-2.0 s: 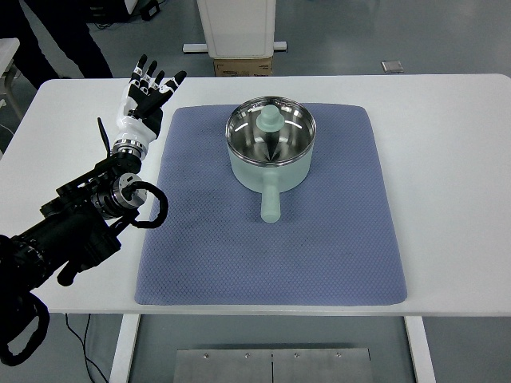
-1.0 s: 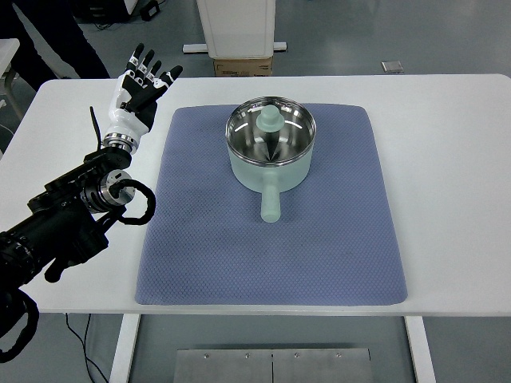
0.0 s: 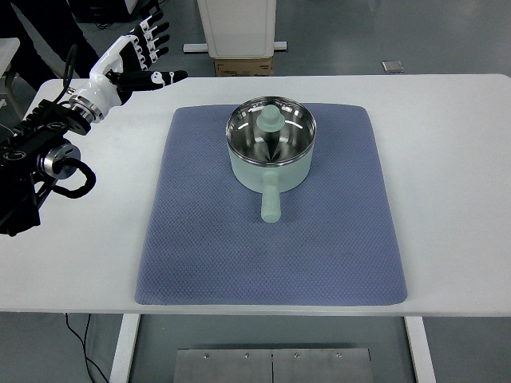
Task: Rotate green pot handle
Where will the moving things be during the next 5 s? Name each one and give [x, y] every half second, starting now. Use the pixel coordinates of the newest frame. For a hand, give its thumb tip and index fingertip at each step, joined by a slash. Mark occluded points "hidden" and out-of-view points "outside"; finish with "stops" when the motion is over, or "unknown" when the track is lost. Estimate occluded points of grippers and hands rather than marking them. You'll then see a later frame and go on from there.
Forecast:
black and white robot hand: [186, 74]/[157, 2] [184, 78]/[185, 1] [203, 111]/[238, 23] [241, 143]/[317, 65] [241, 194]/[328, 150] [238, 218]/[326, 196] [248, 231]/[332, 214] [241, 230]/[322, 221] [236, 233]/[314, 231] [234, 238]/[311, 237] [226, 239]/[303, 239]

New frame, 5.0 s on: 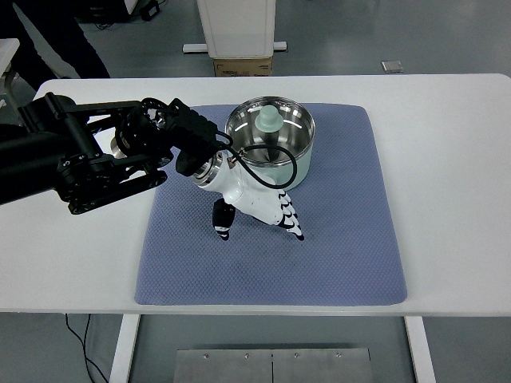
green lidded pot with handle: [270, 149] [270, 149] [267, 149] [265, 148] [261, 148] [255, 146] [247, 144] [243, 142] stops
black and white robot hand: [226, 239]/[303, 239] [221, 232]/[298, 235] [208, 229]/[285, 233] [199, 220]/[275, 223] [189, 219]/[264, 221] [164, 211]/[239, 211] [143, 204]/[218, 200] [130, 196]/[204, 189] [122, 191]/[195, 182] [122, 178]/[194, 164] [130, 136]/[205, 106]

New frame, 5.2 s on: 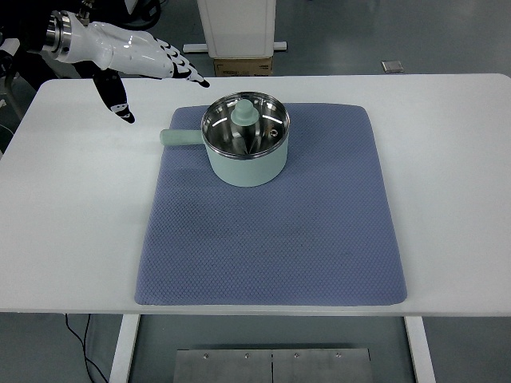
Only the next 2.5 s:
black and white robot hand: [133, 122]/[208, 86] [160, 78]/[206, 31] [142, 12]/[137, 0] [113, 5]/[67, 0] [138, 24]/[93, 12] [150, 51]/[114, 40]

